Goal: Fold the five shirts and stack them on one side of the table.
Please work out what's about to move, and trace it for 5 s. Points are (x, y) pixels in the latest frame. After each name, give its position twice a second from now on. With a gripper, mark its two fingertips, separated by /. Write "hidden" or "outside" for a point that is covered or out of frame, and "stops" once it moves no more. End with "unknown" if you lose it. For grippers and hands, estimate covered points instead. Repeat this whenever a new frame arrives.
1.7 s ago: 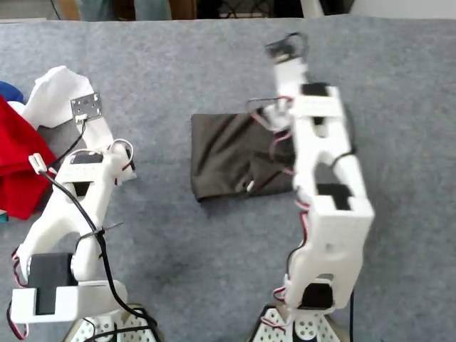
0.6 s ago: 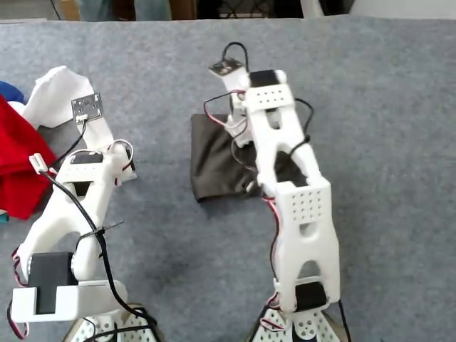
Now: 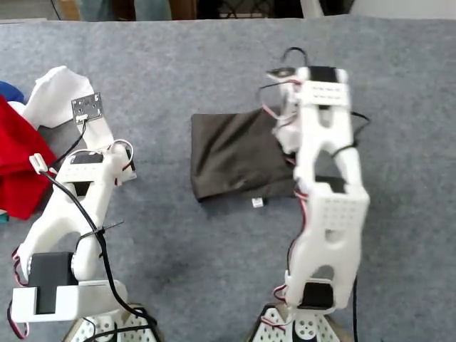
folded olive green shirt: (251, 154) (251, 154) (251, 154) (251, 154) (252, 155) (255, 159) (258, 162) (258, 162) (258, 162) (258, 162) (272, 155)
left gripper: (117, 180)/(110, 182) (139, 156)/(131, 158) (165, 136)/(156, 137) (197, 130)/(188, 130) (199, 125)/(191, 125) (199, 125)/(191, 125) (195, 123)/(187, 123) (169, 124)/(161, 125) (128, 164)/(120, 165) (126, 194)/(117, 194) (125, 206)/(117, 206)
right gripper: (292, 167)/(301, 166) (296, 164)/(305, 162) (300, 167)/(308, 165) (305, 186)/(313, 184) (317, 170)/(326, 170) (314, 175)/(322, 174) (315, 177)/(324, 177) (326, 174)/(336, 176) (302, 172)/(314, 182) (290, 166)/(299, 174) (301, 160)/(307, 164)

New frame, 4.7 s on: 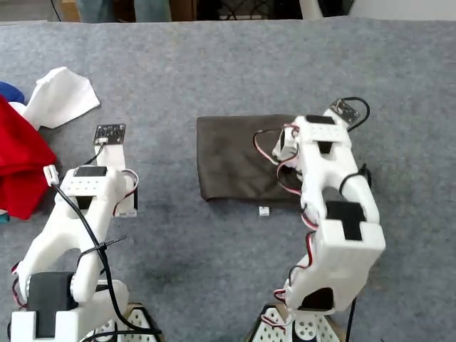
folded olive green shirt: (258, 162) (282, 151) (306, 139) (331, 128) (334, 128) (337, 128) stops
red shirt: (16, 161) (16, 161) (16, 161) (16, 161) (16, 160) (16, 159) (44, 158) (116, 168) (161, 186) (161, 189) (176, 179)
left gripper: (126, 205)/(118, 205) (125, 206)/(116, 206) (124, 207)/(115, 207) (123, 208)/(114, 208) (87, 193)/(79, 194) (51, 178)/(44, 181) (56, 162)/(48, 164) (133, 173)/(125, 178) (126, 168)/(120, 177) (85, 192)/(77, 198) (75, 210)/(67, 214)
right gripper: (285, 169)/(291, 173) (311, 153)/(317, 157) (338, 138)/(343, 142) (364, 123)/(370, 126) (363, 114)/(371, 118) (361, 105)/(373, 110) (361, 100)/(373, 105) (355, 97)/(367, 102) (301, 108)/(314, 108) (217, 175)/(229, 174) (213, 175)/(222, 173)

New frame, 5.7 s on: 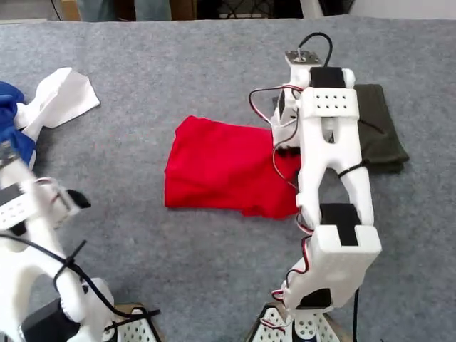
red shirt: (235, 169) (237, 170) (239, 170) (231, 170) (170, 139) (216, 139) (253, 152) (277, 184) (291, 197) stops
left gripper: (90, 204)/(81, 208) (93, 204)/(84, 208) (95, 204)/(88, 209) (95, 204)/(88, 209) (93, 202)/(85, 206) (91, 203)/(83, 207) (111, 200)/(104, 205) (167, 191)/(163, 200) (202, 201)/(198, 211) (204, 213)/(201, 219) (204, 213)/(202, 219)
right gripper: (284, 154)/(292, 153) (235, 166)/(247, 164) (187, 178)/(201, 174) (178, 170)/(185, 167) (114, 107)/(120, 103) (223, 94)/(230, 92) (303, 119)/(309, 119) (338, 202)/(344, 204) (346, 219)/(357, 222) (333, 194)/(344, 195) (323, 201)/(333, 201)

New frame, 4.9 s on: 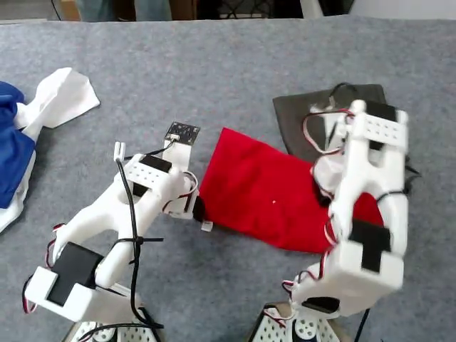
right gripper: (321, 204)/(331, 204) (331, 192)/(341, 192) (333, 210)/(341, 210) (332, 243)/(342, 243) (337, 253)/(349, 251) (338, 246)/(349, 243) (329, 250)/(340, 247) (340, 229)/(351, 226) (352, 209)/(362, 206) (354, 195)/(364, 192) (346, 192)/(356, 190)

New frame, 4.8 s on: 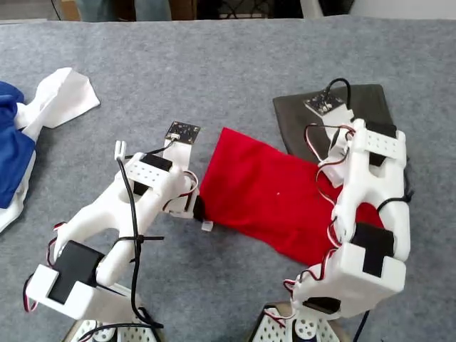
right gripper: (346, 192)/(356, 190) (346, 192)/(356, 190) (345, 197)/(356, 194) (345, 201)/(356, 197) (345, 197)/(356, 193) (345, 199)/(356, 195) (343, 205)/(354, 201) (344, 204)/(354, 201) (345, 202)/(353, 200) (345, 202)/(351, 200) (348, 190)/(353, 188)

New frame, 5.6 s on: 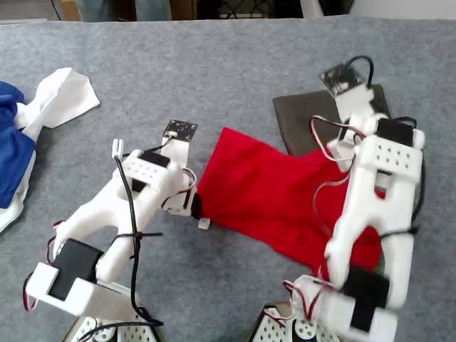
red shirt: (296, 199) (317, 196) (337, 192) (358, 192) (355, 192) (355, 192) (355, 192) (342, 164) (295, 125) (247, 133) (232, 178)
left gripper: (201, 211)/(199, 217) (229, 201)/(226, 207) (257, 191)/(253, 197) (292, 185)/(286, 192) (313, 191)/(304, 198) (320, 183)/(312, 187) (317, 164)/(311, 168) (261, 102)/(256, 109) (121, 101)/(115, 106) (11, 173)/(5, 177) (4, 231)/(0, 237)
right gripper: (352, 171)/(358, 169) (387, 165)/(393, 165) (422, 158)/(427, 160) outside outside outside outside (449, 64)/(455, 67) (442, 36)/(451, 38) (425, 4)/(440, 6) (408, 0)/(429, 0)

